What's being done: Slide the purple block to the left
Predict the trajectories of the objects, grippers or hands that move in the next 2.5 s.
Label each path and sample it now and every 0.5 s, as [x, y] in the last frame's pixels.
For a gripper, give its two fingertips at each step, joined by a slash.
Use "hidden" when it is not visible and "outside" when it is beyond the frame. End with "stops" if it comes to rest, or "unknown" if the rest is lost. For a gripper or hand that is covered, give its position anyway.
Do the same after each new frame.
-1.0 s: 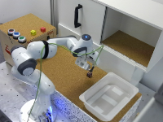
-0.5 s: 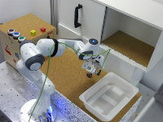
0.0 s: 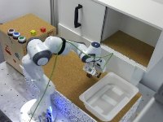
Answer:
gripper: [96, 71]/[94, 69] [96, 72]/[96, 72] [96, 74]/[96, 74] [94, 75]/[94, 75] [91, 74]/[91, 74] [90, 72]/[90, 72]

